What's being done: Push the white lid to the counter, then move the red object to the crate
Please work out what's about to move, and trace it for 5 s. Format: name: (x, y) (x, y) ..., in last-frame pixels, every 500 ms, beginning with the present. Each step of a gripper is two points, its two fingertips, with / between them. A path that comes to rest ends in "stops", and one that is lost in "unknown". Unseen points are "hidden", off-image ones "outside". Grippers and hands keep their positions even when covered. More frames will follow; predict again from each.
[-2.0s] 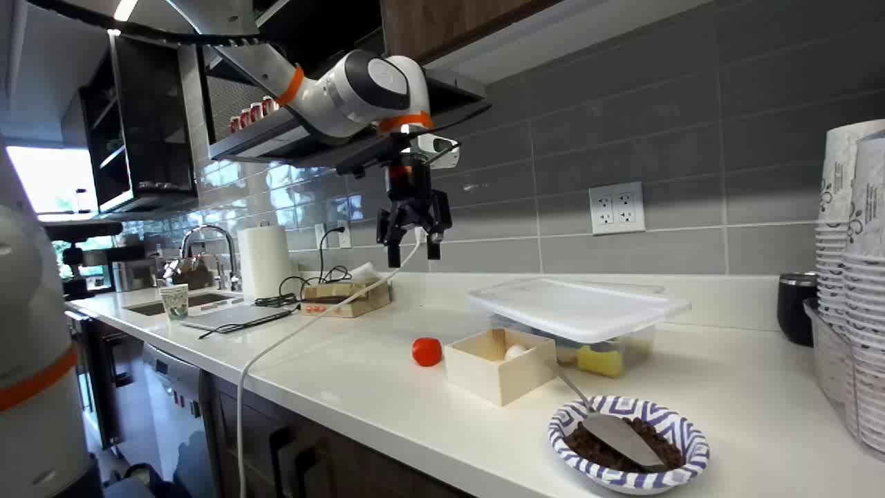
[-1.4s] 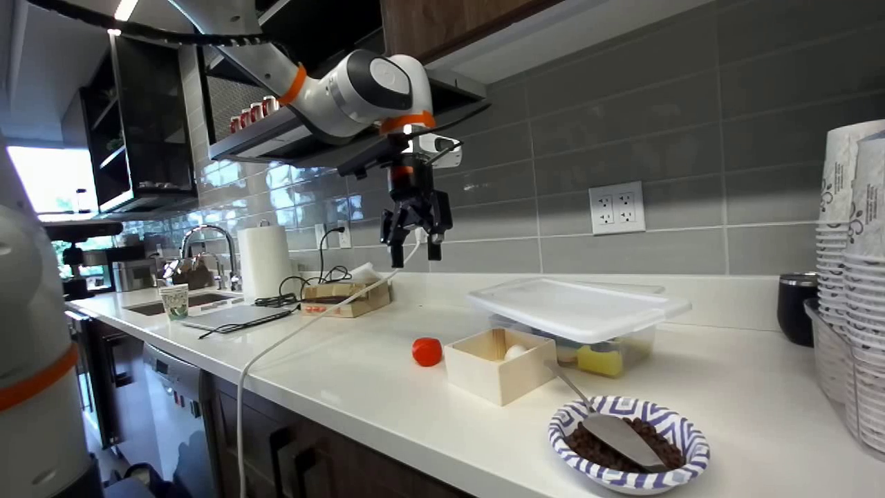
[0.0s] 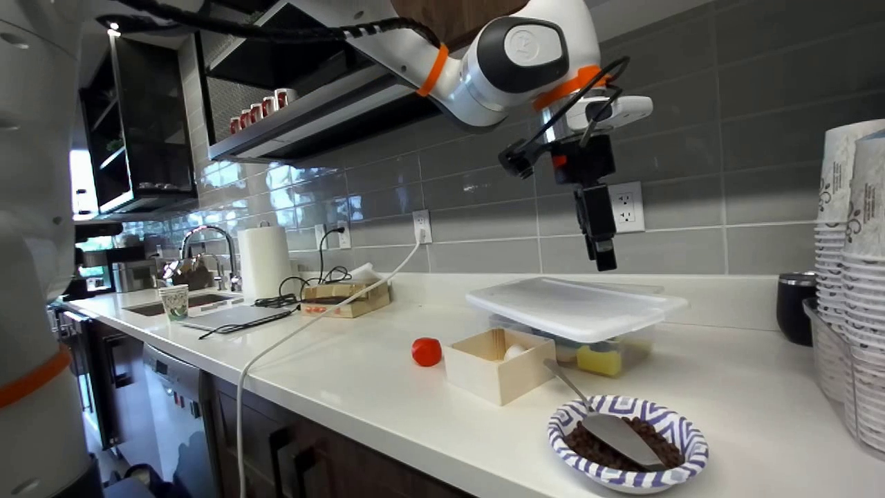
white plastic lid: (575, 306) (575, 306) (571, 306) (538, 302) (515, 298) (507, 297) (506, 297) (491, 297) (472, 299) (448, 297) (425, 302)
clear plastic bin of toys: (571, 329) (571, 329) (571, 329) (566, 328) (555, 325) stops
gripper: (608, 268)/(596, 259) (658, 304)/(666, 286) (669, 342)/(696, 322) (644, 335)/(666, 317) (621, 321)/(640, 305) (607, 312)/(627, 302) (594, 296)/(619, 290) (578, 295)/(601, 291) (561, 292)/(579, 290) (539, 290)/(550, 289) (514, 293)/(520, 294)

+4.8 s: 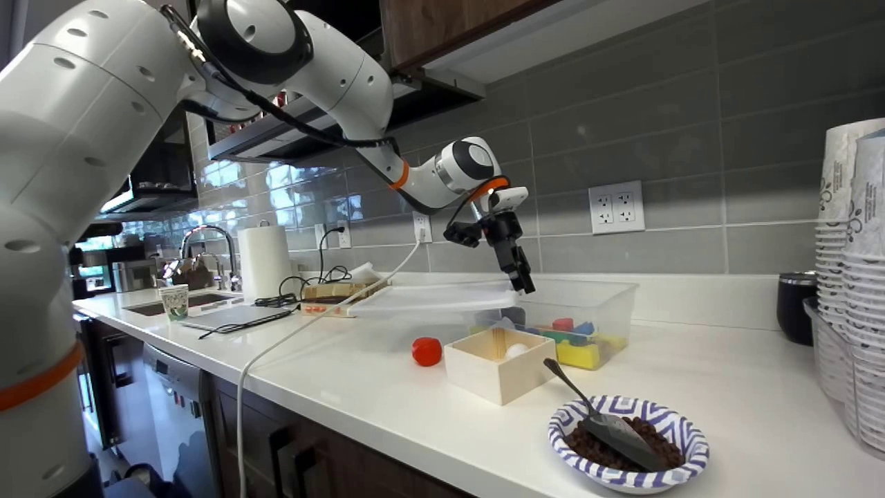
white plastic lid: (434, 297) (411, 308) (403, 324) (397, 340) (394, 347) (394, 347) (394, 347) (381, 358) (370, 368) stops
red block: (563, 326) (563, 326) (562, 326) (561, 325) (560, 325) (560, 325) (560, 325) (560, 325) (560, 323) (561, 317) (553, 296)
gripper: (523, 291)/(531, 291) (501, 299)/(506, 300) (484, 297)/(486, 301) (495, 296)/(496, 299) (539, 287)/(538, 282) (560, 301)/(556, 290) (559, 320)/(551, 308) (562, 326)/(554, 315) (565, 323)/(560, 317) (566, 320)/(561, 314) (557, 293)/(553, 287)

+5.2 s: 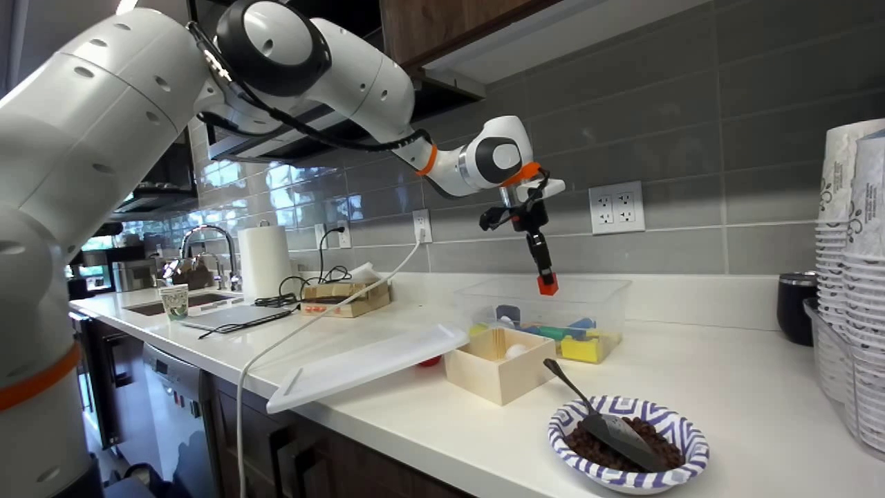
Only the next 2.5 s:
red block: (548, 284) (528, 279) (507, 288) (496, 312) (490, 332) (490, 356)
gripper: (550, 282)/(546, 277) (529, 276)/(527, 272) (508, 285)/(508, 280) (494, 307)/(495, 301) (490, 329)/(492, 323) (484, 337)/(488, 327)

